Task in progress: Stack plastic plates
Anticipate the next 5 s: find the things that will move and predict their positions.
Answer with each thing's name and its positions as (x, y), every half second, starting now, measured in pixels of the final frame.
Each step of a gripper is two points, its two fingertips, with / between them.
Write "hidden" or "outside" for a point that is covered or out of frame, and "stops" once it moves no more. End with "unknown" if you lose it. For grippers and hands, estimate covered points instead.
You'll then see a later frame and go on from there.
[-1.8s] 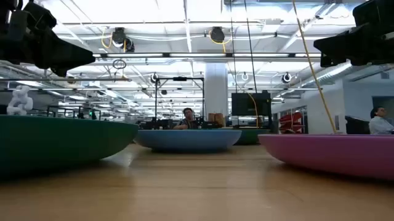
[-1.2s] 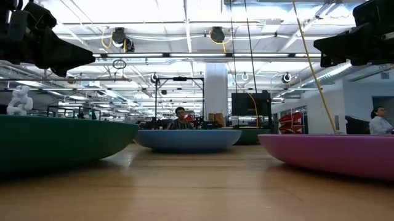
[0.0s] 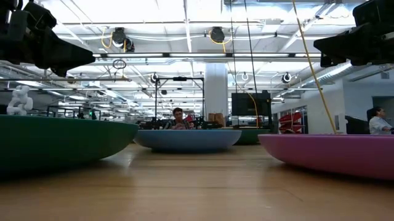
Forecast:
robot's left gripper: (95, 59)/(92, 55) (95, 59)/(92, 55) (95, 58)/(92, 55) (95, 61)/(92, 52) (95, 33)/(92, 24) (96, 26)/(95, 19) (95, 23)/(96, 17) (97, 31)/(98, 25) stops
robot's right gripper: (316, 52)/(316, 52) (316, 52)/(316, 52) (316, 52)/(316, 52) (316, 52)/(316, 52) (312, 41)/(312, 41) (291, 42)/(291, 43) (260, 37)/(260, 38) (225, 36)/(225, 37) (172, 30)/(173, 30) (134, 50)/(135, 50) (135, 70)/(135, 70)

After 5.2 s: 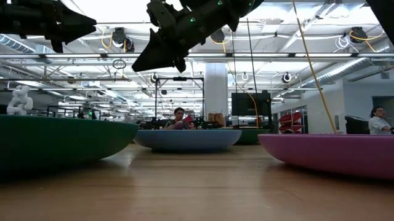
dark green plastic plate: (50, 145) (50, 145) (50, 145) (50, 145) (50, 145) (50, 145) (50, 145) (50, 145) (50, 145) (51, 137) (53, 99)
robot's left gripper: (97, 29)/(97, 23) (97, 29)/(97, 23) (97, 28)/(97, 23) (97, 28)/(97, 23) (97, 27)/(97, 21) (96, 26)/(97, 20) (92, 12)/(92, 5) (90, 7)/(90, 0) stops
robot's right gripper: (133, 68)/(134, 68) (132, 66)/(132, 66) (116, 65)/(116, 65) (89, 96)/(89, 96) (128, 71)/(129, 72) (126, 40)/(149, 55) (118, 82)/(153, 96) (117, 110)/(148, 121) (118, 142)/(149, 151) (120, 140)/(127, 143) (109, 125)/(110, 126)

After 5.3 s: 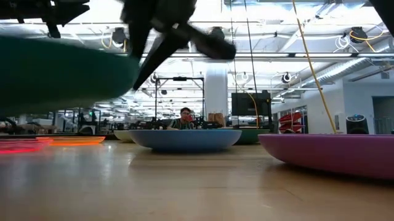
dark green plastic plate: (54, 76) (169, 42) (192, 62) (213, 85) (225, 110) (226, 118) (225, 129) stops
robot's left gripper: (90, 7)/outside (91, 10)/(92, 4) (95, 24)/(95, 18) (95, 24)/(94, 17) (94, 18)/(93, 10) (96, 31)/(95, 23) (96, 31)/(95, 23) (96, 31)/(95, 23) (96, 33)/(95, 26) (96, 34)/(95, 27) (95, 30)/(95, 23)
robot's right gripper: (133, 81)/(134, 81) (228, 37)/(228, 38) (228, 45)/(228, 45) (234, 85)/(234, 85) (251, 113)/(251, 113) (253, 116)/(253, 116) (251, 116)/(254, 118) (244, 111)/(250, 114) (228, 86)/(234, 89) (221, 76)/(230, 81) (226, 120)/(237, 123)

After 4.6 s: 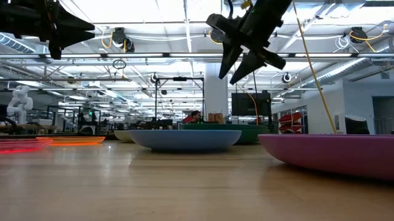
light blue plastic plate: (186, 140) (186, 140) (186, 140) (184, 140) (169, 138) (148, 117) (162, 91) (200, 100) (208, 110) (215, 121) (221, 129)
robot's left gripper: (96, 35)/(95, 28) (95, 29)/(95, 21) (95, 23)/(95, 17) (94, 19)/(94, 12) (92, 11)/(92, 5) stops
robot's right gripper: (220, 80)/(230, 85) (229, 124)/(240, 127) (226, 134)/(237, 136) (223, 140)/(233, 142) (218, 138)/(219, 138) (188, 118)/(188, 118) (193, 95)/(193, 95) (225, 103)/(226, 103) (241, 119)/(241, 119) (249, 125)/(249, 126) (247, 125)/(251, 126)

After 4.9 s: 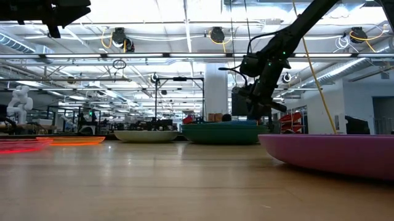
pink-purple plastic plate: (346, 155) (346, 155) (346, 155) (346, 155) (346, 155) (346, 155) (346, 155) (346, 155) (336, 145) (319, 128) (303, 111)
robot's right gripper: (248, 125)/(250, 126) (244, 118)/(248, 120) (232, 86)/(235, 89) (238, 73)/(239, 76) (233, 62)/(232, 65) (266, 93)/(261, 96) (299, 129)/(288, 130) (298, 137)/(287, 136) (302, 156)/(291, 152) (307, 152)/(306, 152) (268, 117)/(268, 117)

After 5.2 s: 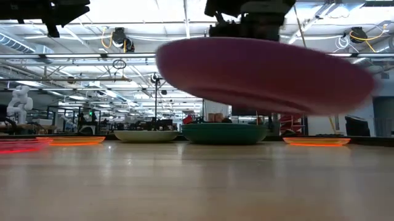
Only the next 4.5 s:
pink-purple plastic plate: (266, 76) (204, 67) (216, 91) (231, 108) (234, 121) (232, 125) (229, 127) (228, 127) stops
robot's right gripper: (247, 101)/(247, 101) (219, 83)/(219, 83) (242, 98)/(242, 99) (258, 112)/(258, 112) (258, 115)/(260, 115) (252, 113)/(258, 115) (213, 83)/(217, 85) (233, 122)/(233, 122) (231, 133)/(231, 133) (226, 128)/(226, 128)

